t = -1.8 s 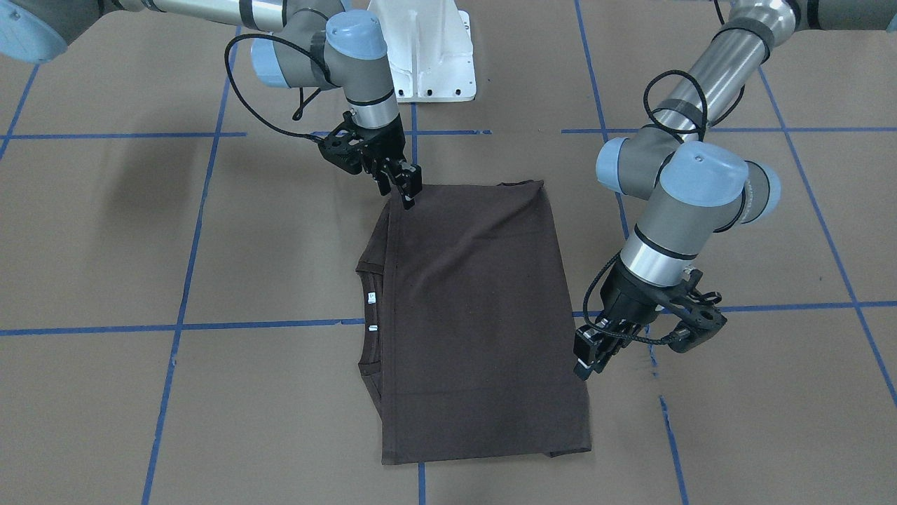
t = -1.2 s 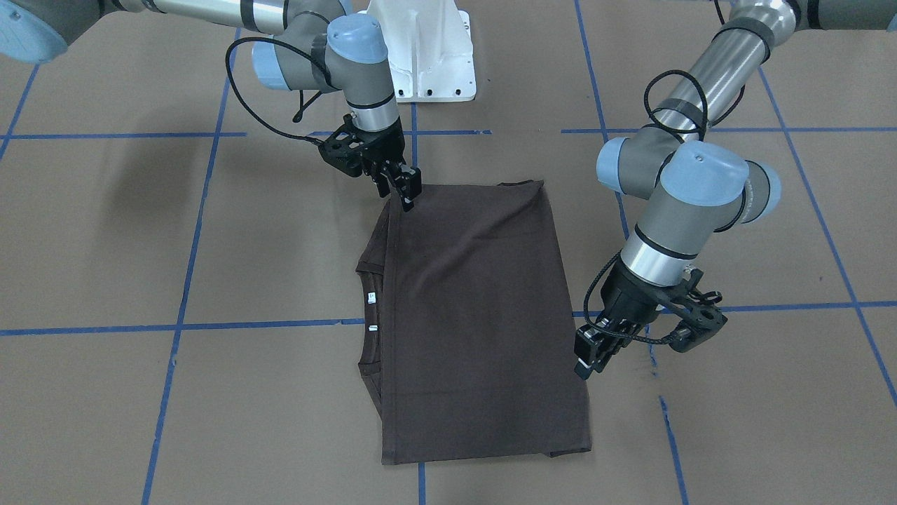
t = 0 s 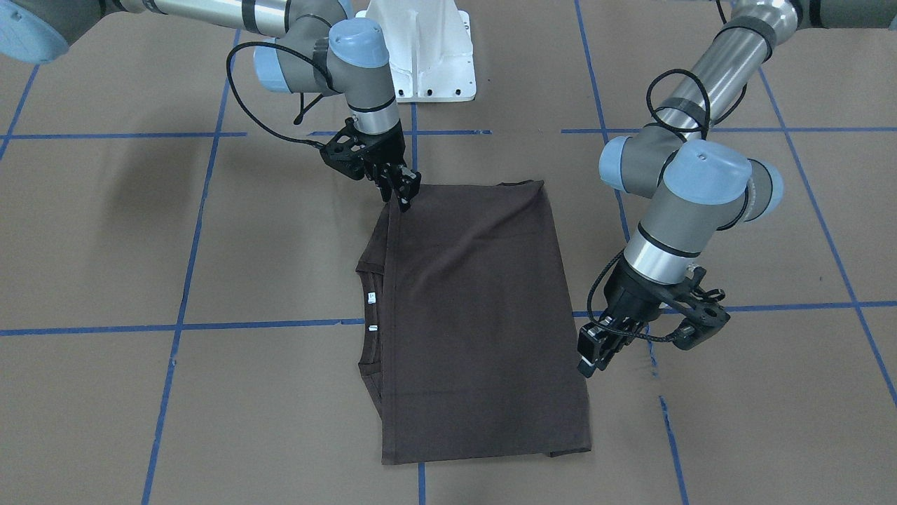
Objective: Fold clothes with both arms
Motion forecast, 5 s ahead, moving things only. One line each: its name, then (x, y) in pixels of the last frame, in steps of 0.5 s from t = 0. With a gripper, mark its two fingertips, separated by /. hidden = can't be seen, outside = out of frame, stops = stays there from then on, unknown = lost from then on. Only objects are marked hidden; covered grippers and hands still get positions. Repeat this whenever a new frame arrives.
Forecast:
dark brown t-shirt: (474, 324) (473, 322) (463, 306) (435, 262) (426, 248) (425, 247) (424, 246) (424, 246) (422, 237) (419, 224) (416, 210)
robot's left gripper: (598, 367)/(585, 374) (600, 361)/(589, 367) (595, 343)/(584, 348) (554, 238)/(543, 240) (526, 154)/(513, 157) (501, 128)/(488, 133) (491, 128)/(476, 133) (499, 127)/(484, 133) (497, 127)/(484, 132) (491, 128)/(491, 128) (487, 74)/(486, 74)
robot's right gripper: (406, 211)/(389, 202) (399, 207)/(397, 206) (386, 187)/(385, 186) (370, 140)/(369, 140) (362, 133)/(360, 132) (362, 132)/(360, 132) (362, 131)/(361, 130) (362, 131)/(360, 130) (362, 131)/(361, 130) (360, 130)/(359, 129) (343, 103)/(342, 103)

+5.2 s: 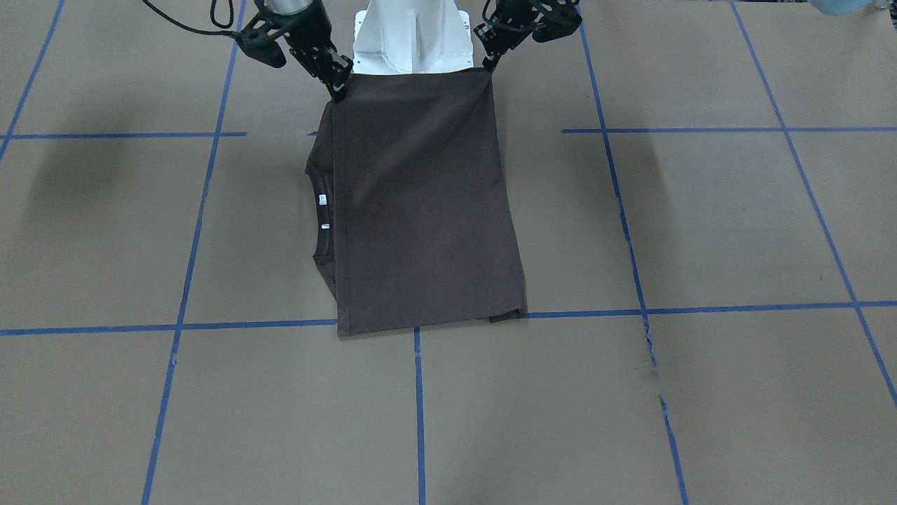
dark brown t-shirt: (415, 205) (411, 217) (408, 228) (405, 239) (405, 247) (405, 255) stops
robot's left gripper: (482, 58)/(482, 58) (486, 94)/(485, 94) (494, 159)/(494, 160) (520, 267)/(517, 268) (578, 318)/(543, 325) (550, 286)/(504, 294) (533, 270)/(494, 286) (517, 278)/(500, 287) (501, 267)/(490, 273) (495, 264)/(494, 264) (512, 246)/(511, 247)
robot's right gripper: (338, 83)/(336, 82) (332, 85)/(331, 84) (342, 154)/(341, 154) (355, 269)/(351, 266) (359, 367)/(318, 345) (332, 368)/(287, 343) (314, 355)/(270, 332) (309, 351)/(266, 328) stops

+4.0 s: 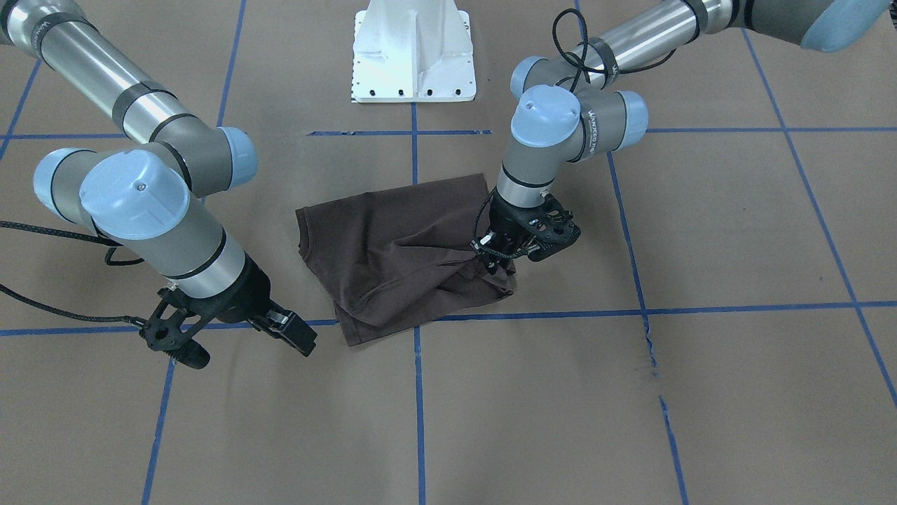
robot's left gripper: (502, 267)/(490, 273) (495, 264)/(494, 265) (510, 247)/(510, 247) (525, 252)/(521, 253) (546, 243)/(506, 259) (506, 230)/(475, 241) (486, 244)/(485, 245) (516, 291)/(516, 291) (538, 307)/(537, 307) (569, 313)/(569, 313) (586, 281)/(573, 281)
robot's right gripper: (309, 351)/(266, 328) (309, 350)/(266, 327) (308, 350)/(265, 327) (306, 348)/(263, 325) (308, 348)/(265, 324) (311, 347)/(268, 323) (310, 346)/(267, 323) (310, 339)/(269, 316) (314, 335)/(273, 312) (342, 328)/(299, 307) (406, 326)/(361, 309)

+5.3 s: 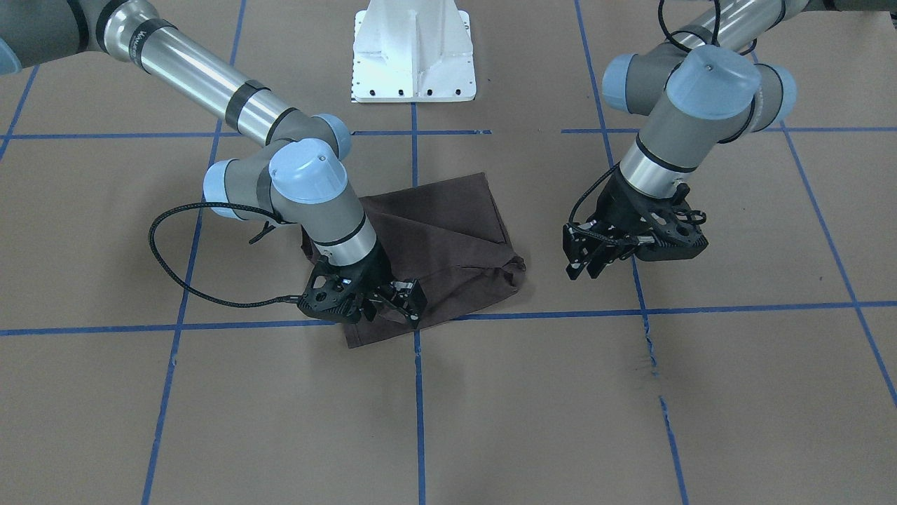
robot's right gripper: (416, 326)/(374, 318) (420, 324)/(380, 327) (424, 329)/(386, 335) (421, 331)/(385, 338) (419, 328)/(388, 334) (412, 327)/(397, 330) (400, 326)/(400, 326) (388, 332)/(388, 332) (369, 342)/(369, 342) (362, 346)/(351, 348) (304, 338)/(260, 349)

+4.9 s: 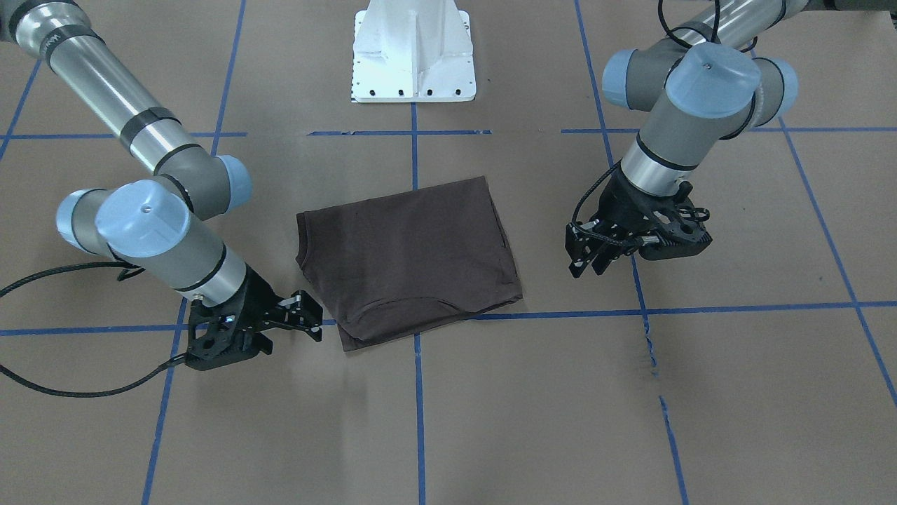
robot's left gripper: (595, 272)/(574, 274) (639, 273)/(616, 272) (811, 300)/(776, 293) outside outside outside outside outside outside outside outside
robot's right gripper: (319, 340)/(278, 351) (166, 352)/(115, 356) outside outside outside outside outside outside stops

